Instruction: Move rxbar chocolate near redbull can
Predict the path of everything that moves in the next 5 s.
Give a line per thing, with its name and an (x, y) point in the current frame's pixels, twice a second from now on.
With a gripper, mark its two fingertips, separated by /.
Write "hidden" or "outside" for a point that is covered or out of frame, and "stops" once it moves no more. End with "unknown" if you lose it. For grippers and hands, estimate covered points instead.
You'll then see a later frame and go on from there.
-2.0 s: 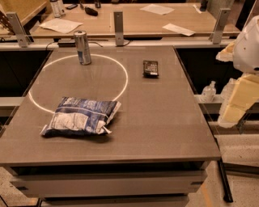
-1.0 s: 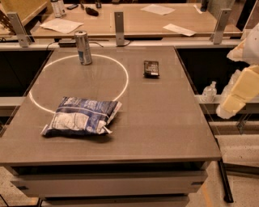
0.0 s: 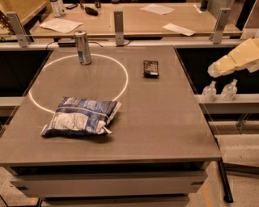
robot gripper: (211, 72)/(251, 71) (209, 68)/(253, 72) (204, 65)/(251, 73) (190, 60)/(241, 70) (176, 54)/(231, 67) (161, 51)/(217, 66) (146, 53)/(197, 66) (143, 55)/(194, 67) (135, 58)/(186, 68) (128, 62)/(177, 68) (121, 62)/(170, 67)

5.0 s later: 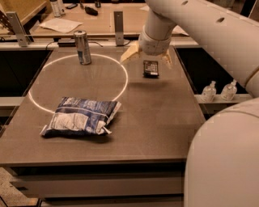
robot gripper: (121, 62)/(170, 67) (120, 61)/(168, 66) (125, 62)/(171, 66) (129, 65)/(174, 68) (131, 68)/(175, 70) (130, 70)/(172, 72) (133, 75)/(169, 74) (144, 74)/(164, 72) (147, 73)/(162, 72) stops

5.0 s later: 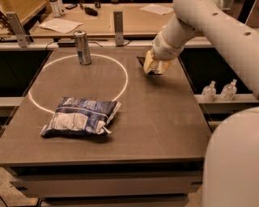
black rxbar chocolate bar: (150, 66) (144, 65) (135, 63) (124, 60) (113, 56) (107, 51) (104, 50) (102, 56) (101, 60) (100, 63) (98, 66)
robot gripper: (146, 73)/(161, 72) (142, 74)/(154, 74) (134, 72)/(145, 72) (123, 69)/(134, 69) (112, 66)/(123, 66) (108, 60)/(119, 60) (106, 59)/(117, 58) (103, 64)/(114, 62) (101, 68)/(111, 66) (100, 70)/(110, 68) (98, 71)/(109, 68)

